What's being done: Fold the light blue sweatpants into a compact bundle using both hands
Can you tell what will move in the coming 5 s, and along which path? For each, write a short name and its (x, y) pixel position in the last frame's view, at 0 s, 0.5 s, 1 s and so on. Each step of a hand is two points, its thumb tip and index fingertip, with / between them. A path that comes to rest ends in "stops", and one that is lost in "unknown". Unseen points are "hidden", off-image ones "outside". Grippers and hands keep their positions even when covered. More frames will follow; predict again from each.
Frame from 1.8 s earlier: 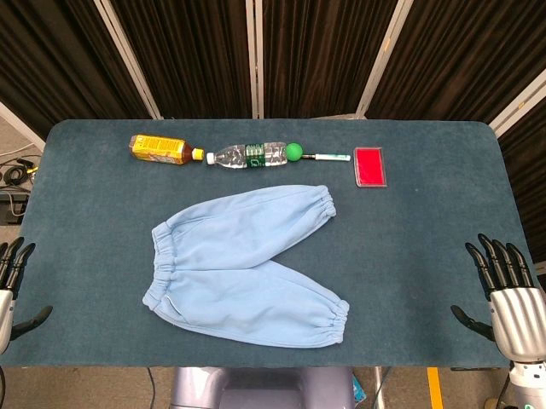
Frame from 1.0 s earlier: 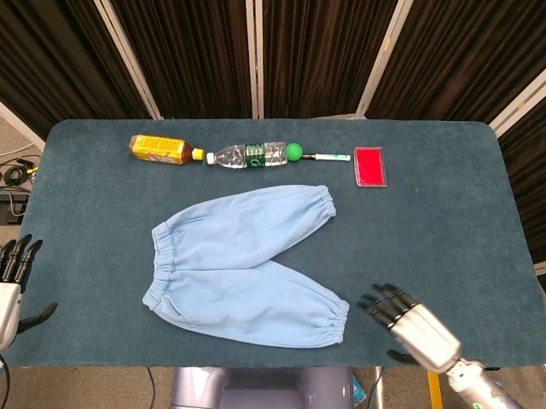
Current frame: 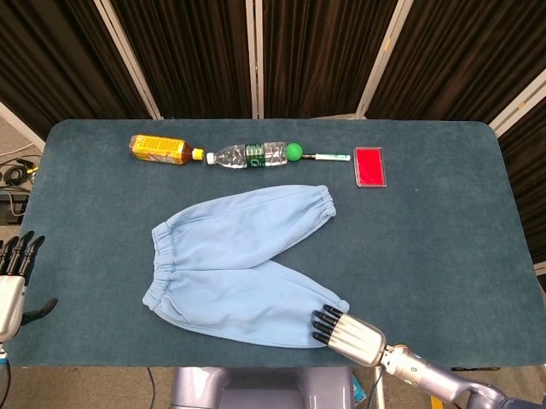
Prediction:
light blue sweatpants: (243, 268) (244, 267) (242, 266) (242, 265) (242, 264) (241, 258) (241, 238) (235, 230) (234, 226) (236, 221) (237, 221)
left robot hand: (56, 299)/(44, 236) (60, 299)/(49, 236) (109, 309)/(131, 262) (138, 306)/(155, 276) (161, 303)/(174, 288) (163, 293)/(170, 280) (157, 256)/(161, 242) (151, 245)/(154, 228) (151, 233)/(152, 215) (151, 224)/(156, 186) (140, 224)/(145, 176)
right robot hand: (334, 344)/(312, 335) (330, 339)/(314, 329) (318, 329)/(308, 320) (321, 327)/(310, 319) (322, 321)/(312, 315) (317, 296)/(307, 287) (310, 239)/(302, 230) (305, 210)/(299, 199) (305, 192)/(300, 180) (299, 207)/(294, 154) (317, 207)/(305, 150)

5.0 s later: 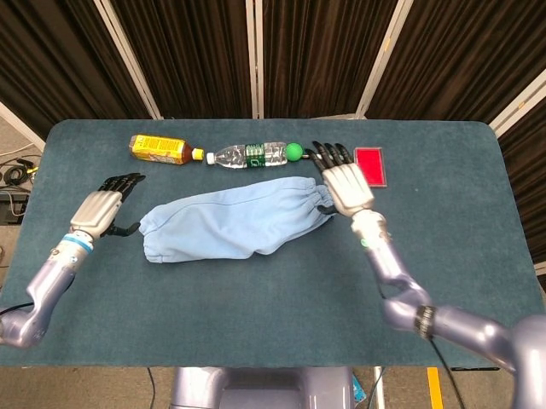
light blue sweatpants: (237, 221) (237, 221) (237, 221) (237, 221) (239, 221) (241, 220) (241, 220) (240, 221) (218, 226) (177, 243) (166, 251)
left robot hand: (140, 224)/(145, 176) (123, 256)/(141, 210) (134, 259)/(154, 219) (144, 260)/(165, 227) (152, 262)/(177, 227) (157, 258)/(181, 225) (161, 254)/(182, 229) (161, 252)/(179, 233) (132, 259)/(151, 240) (84, 286)/(107, 264) (80, 290)/(105, 267)
right robot hand: (317, 207)/(305, 150) (397, 252)/(398, 191) (415, 268)/(426, 206) (430, 280)/(447, 218) (428, 282)/(444, 220) (428, 282)/(446, 219) (429, 282)/(447, 219) (429, 282)/(447, 219) (426, 284)/(444, 221) (425, 287)/(444, 224) (428, 287)/(448, 223)

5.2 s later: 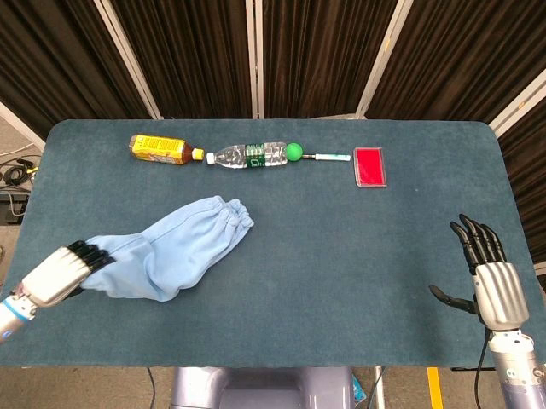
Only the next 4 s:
light blue sweatpants: (170, 251) (191, 240) (197, 235) stops
left robot hand: (90, 283)/(115, 260) (154, 240)/(173, 218) (188, 225)/(210, 191) (199, 213)/(220, 177) (175, 226)/(193, 209) (181, 234)/(197, 219) (202, 235)/(217, 221) (189, 236)/(199, 212) (148, 234)/(150, 183)
right robot hand: (430, 286)/(450, 222) (433, 281)/(456, 218) (436, 279)/(458, 216) (435, 280)/(458, 216) (435, 282)/(458, 217) (435, 281)/(458, 217) (436, 279)/(459, 215) (435, 281)/(458, 217) (435, 284)/(457, 219)

